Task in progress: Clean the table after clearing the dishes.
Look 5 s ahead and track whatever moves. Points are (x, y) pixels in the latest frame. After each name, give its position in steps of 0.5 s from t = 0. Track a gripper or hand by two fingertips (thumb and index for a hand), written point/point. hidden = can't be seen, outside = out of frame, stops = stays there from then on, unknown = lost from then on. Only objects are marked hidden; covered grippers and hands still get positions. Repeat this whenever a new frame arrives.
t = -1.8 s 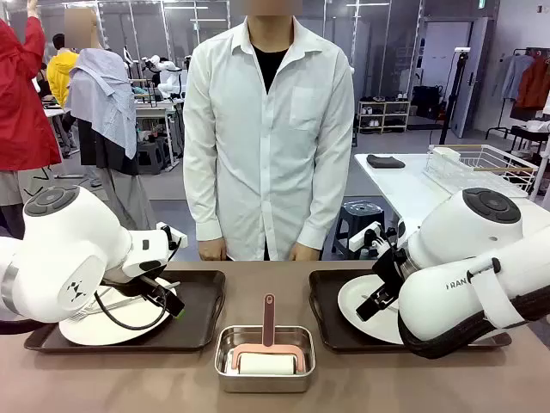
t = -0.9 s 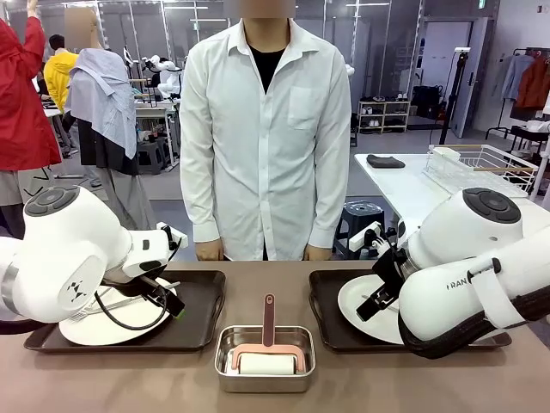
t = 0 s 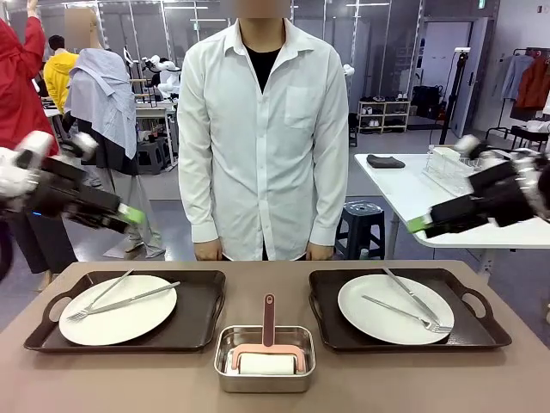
dark brown tray: (407, 311) (407, 311) (407, 311) (407, 311) (407, 311) (407, 311) (403, 284) (397, 238) (390, 193) (400, 182) (408, 181)
white plate: (395, 310) (395, 310) (395, 310) (395, 310) (395, 310) (395, 310) (394, 283) (391, 237) (388, 192) (397, 182) (403, 180)
silver fork: (408, 315) (408, 315) (408, 315) (408, 315) (408, 315) (408, 315) (404, 286) (398, 239) (391, 191) (399, 179) hidden
silver table knife: (412, 297) (412, 297) (412, 297) (412, 297) (412, 297) (412, 297) (406, 271) (394, 229) (383, 186) (391, 176) hidden
hand on the left: (219, 260)/(213, 268) (219, 260)/(213, 268) (230, 257)/(224, 264) (241, 255)/(235, 261) (279, 262)/(271, 269) (310, 280)/(301, 289) (332, 268)/(324, 279) (359, 235)/(351, 244) (386, 201)/(379, 209) (406, 189)/(400, 196) outside
hand on the right: (308, 258)/(313, 267) (308, 258)/(313, 267) (317, 254)/(321, 263) (326, 250)/(330, 259) (407, 251)/(414, 259) (463, 277)/(476, 279) (446, 265)/(457, 264) (411, 221)/(419, 218) (376, 177)/(380, 173) outside outside
robot's left gripper: (145, 225)/(133, 231) (48, 219)/(39, 241) outside stops
robot's right gripper: (421, 235)/(406, 229) (530, 251)/(520, 222) outside outside outside outside outside outside outside outside (418, 198)/(399, 186)

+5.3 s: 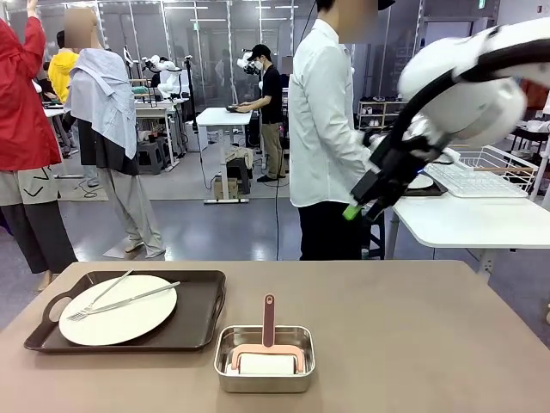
silver fork: hidden hidden hidden (404, 178) hidden hidden hidden (413, 131) (428, 130) (443, 147) hidden
dark grey cloth: hidden hidden hidden hidden hidden (410, 127) (408, 132) (403, 136) (389, 139) (385, 143) (382, 147)
hand on the left: outside outside outside (414, 172)/(410, 179) (418, 164)/(412, 172) outside outside (410, 129)/(410, 137) (429, 127)/(430, 134) (445, 133)/(444, 142) (425, 156)/(419, 165)
robot's right gripper: (368, 220)/(347, 217) (353, 236)/(333, 238) (355, 236)/(334, 237) (318, 251)/(304, 252) (284, 277)/(275, 274) (277, 293)/(271, 288) (270, 309)/(265, 302) (266, 316)/(261, 307) (268, 321)/(264, 312) (266, 322)/(264, 318) (266, 323)/(265, 322)

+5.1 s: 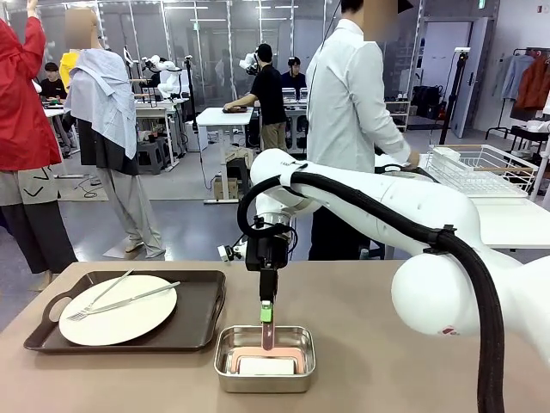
pink lint roller: (268, 348) (279, 306) (290, 264) (300, 233) (311, 247) (321, 260) (324, 273) (327, 299) (335, 306) (352, 310) (380, 311)
silver table knife: (399, 175) (401, 160) (402, 145) (404, 132) hidden hidden hidden hidden hidden (448, 153) (448, 153)
dark grey cloth: (382, 148) (390, 145) (398, 142) (403, 140) (397, 140) (391, 140) (389, 140) (388, 138) (386, 142) (386, 147) (389, 145)
hand on the left: (418, 161)/(412, 169) (411, 151)/(406, 159) (403, 141)/(400, 149) (396, 133)/(395, 141) outside outside outside outside (441, 150)/(438, 157) (427, 170)/(423, 177) (416, 176)/(411, 183)
robot's right gripper: (266, 323)/(265, 322) (266, 319)/(264, 317) (276, 246)/(271, 245) (322, 207)/(315, 203) (345, 264)/(339, 259) (337, 241)/(331, 236) (340, 258)/(334, 252) (344, 281)/(338, 277) (353, 293)/(348, 288) (367, 295)/(362, 290) (405, 296)/(398, 290)

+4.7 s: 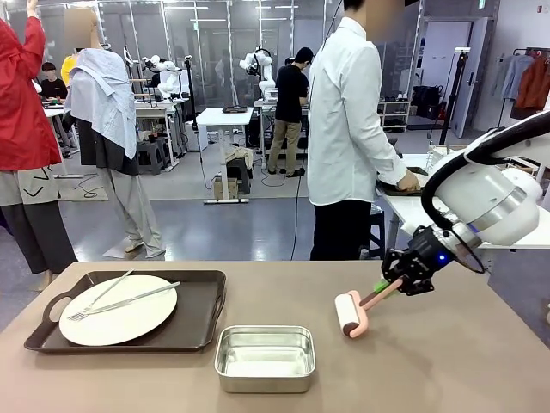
pink lint roller: (361, 311) (393, 312) (424, 313) (455, 314) (478, 308) (492, 295) (490, 290) (492, 292) (487, 287) (449, 265) (352, 258)
white plate: (406, 180) (408, 170) (411, 159) (407, 151) (401, 150) (401, 150) (425, 131) (480, 121) (498, 147) (501, 154) (501, 155)
dark grey cloth: (387, 148) (391, 144) (396, 139) (405, 143) (409, 145) (407, 140) (400, 153) (385, 152) (380, 154) (384, 151) (387, 157)
hand on the left: (418, 184)/(413, 191) (414, 170)/(409, 177) (410, 156)/(405, 163) (403, 144)/(397, 152) (397, 141)/(392, 150) (396, 142)/(391, 150) (429, 119)/(424, 130) (488, 96)/(486, 107) (504, 116)/(504, 126) outside outside
robot's right gripper: (381, 296)/(375, 291) (419, 296)/(412, 291) (449, 296)/(441, 291) (474, 295)/(465, 291) (503, 297)/(492, 294) (507, 269)/(496, 267) (506, 266)/(495, 264) (507, 267)/(495, 265) (507, 267)/(495, 265) (460, 229)/(451, 230) (343, 205)/(338, 209)

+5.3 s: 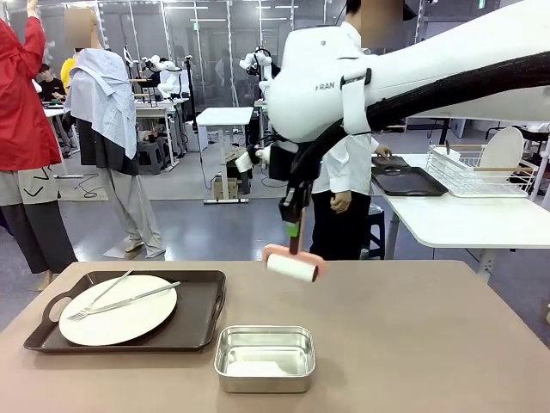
pink lint roller: (294, 254) (276, 266) (274, 283) (271, 301) (269, 318) (270, 326) (270, 330) stops
hand on the left: (333, 206)/(338, 213) (350, 201)/(353, 208) (306, 207)/(310, 214) (263, 212)/(267, 219) (220, 218)/(224, 225) (225, 225)/(225, 233) (232, 232)/(228, 240) (229, 240)/(226, 248) (213, 250)/(210, 257) (200, 257)/(195, 264) (202, 257)/(197, 264)
hand on the right: (386, 158)/(392, 155) outside outside outside (323, 213)/(327, 219) (323, 227)/(325, 233) (325, 241)/(327, 248) (324, 252)/(328, 258) (312, 255)/(317, 261) (296, 256)/(302, 263) (295, 256)/(301, 263)
robot's right gripper: (297, 228)/(293, 233) (278, 238)/(275, 242) (279, 240)/(276, 245) (265, 266)/(262, 270) (267, 291)/(266, 295) (268, 304)/(267, 308) (269, 296)/(267, 313) (269, 289)/(267, 308) (272, 287)/(269, 306) (271, 287)/(268, 306) (287, 248)/(276, 254)

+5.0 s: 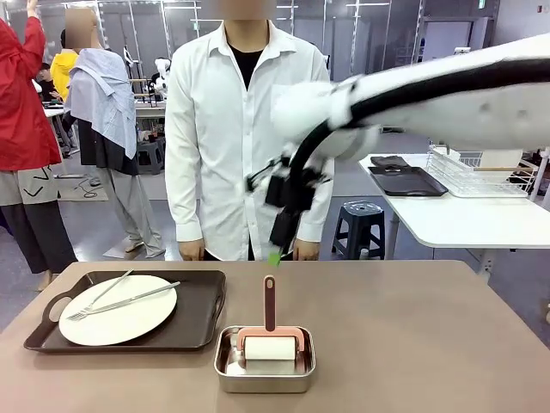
dark brown tray: (129, 311) (129, 311) (129, 311) (129, 311) (129, 311) (134, 306) (197, 269) (282, 226) (381, 189) (409, 175) (408, 173)
white plate: (118, 310) (118, 310) (118, 310) (118, 310) (118, 310) (123, 305) (182, 267) (269, 226) (377, 192) (407, 174) (406, 171)
silver fork: (101, 296) (101, 296) (101, 296) (101, 296) (101, 296) (105, 291) (160, 258) (245, 223) (354, 195) (394, 176) hidden
silver table knife: (132, 299) (132, 299) (132, 299) (132, 299) (132, 299) (136, 294) (189, 260) (269, 222) (369, 190) (391, 172) hidden
hand on the left: (202, 257)/(197, 264) (211, 257)/(206, 264) (204, 256)/(198, 262) (164, 255)/(158, 261) (77, 268)/(68, 277) (83, 278)/(71, 284) (136, 251)/(126, 258) (226, 222)/(218, 232) (352, 206)/(345, 215) (418, 187)/(409, 199) (417, 182)/(409, 191)
hand on the right: (295, 256)/(301, 263) (305, 256)/(310, 263) (302, 256)/(308, 263) (267, 253)/(269, 262) (223, 274)/(232, 288) (225, 276)/(231, 287) (266, 242)/(272, 251) (315, 203)/(323, 208) (362, 169)/(373, 168) (371, 157)/(378, 157) outside
robot's left gripper: outside outside outside outside outside outside outside outside outside (49, 207)/(34, 227) (162, 198)/(148, 204)
robot's right gripper: (287, 248)/(276, 254) (397, 225)/(388, 202) outside outside outside stops

